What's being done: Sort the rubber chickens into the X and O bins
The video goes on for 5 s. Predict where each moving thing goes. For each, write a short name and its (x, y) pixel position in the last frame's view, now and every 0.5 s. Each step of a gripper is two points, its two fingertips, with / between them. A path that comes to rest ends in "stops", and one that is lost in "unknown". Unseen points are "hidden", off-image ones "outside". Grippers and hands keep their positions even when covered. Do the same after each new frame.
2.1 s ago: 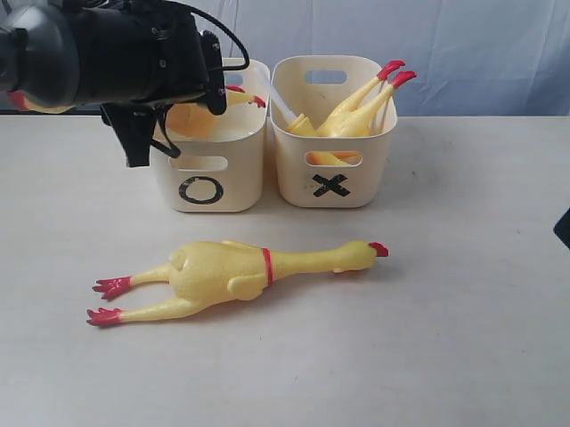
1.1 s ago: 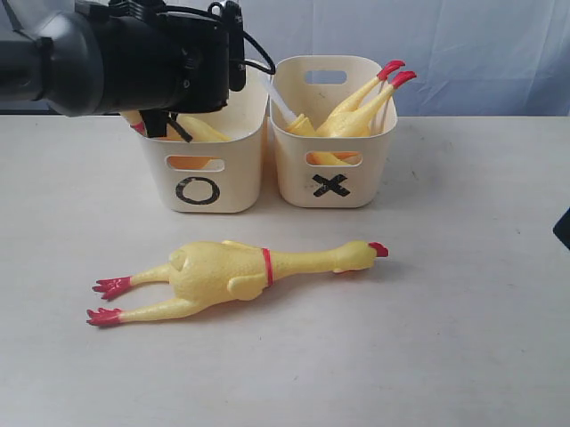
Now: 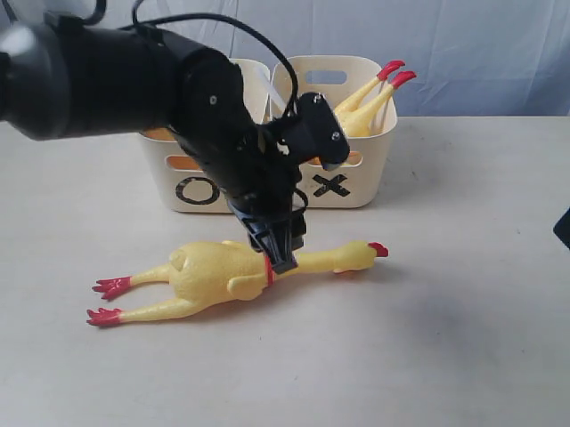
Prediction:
yellow rubber chicken: (230, 277) (230, 277) (230, 277) (229, 278) (224, 281) (230, 243) (252, 161) (275, 85) (253, 70) (231, 55) (223, 53)
robot's left gripper: (284, 204)/(297, 250) (297, 234)/(301, 280) (301, 246)/(305, 289) (301, 262)/(303, 281) (291, 270)/(292, 287) (309, 247)/(306, 267) (352, 162)/(347, 185) (439, 36)/(433, 64) outside outside outside/(268, 9)

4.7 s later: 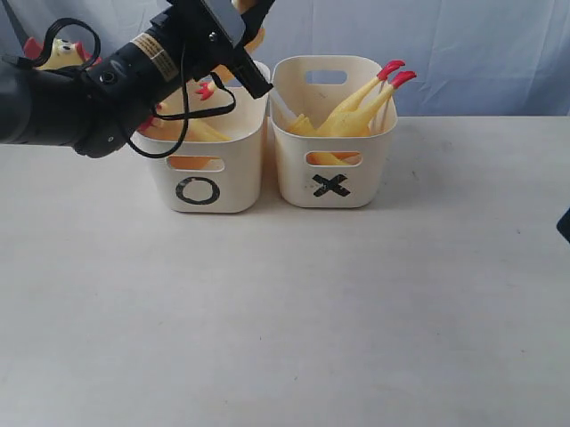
yellow rubber chicken: (223, 49) (223, 55) (223, 62) (232, 79) (245, 100) stops
robot's left gripper: outside (253, 4)/(262, 20) (244, 13)/(253, 28) outside/(261, 40) outside/(262, 27) outside (227, 17)/(227, 17) (106, 46)/(106, 47) outside outside outside
robot's right gripper: (568, 210)/(568, 210) (568, 210)/(568, 210) (568, 210)/(568, 210) (568, 210)/(568, 210) (568, 209)/(568, 209) outside outside outside outside outside outside

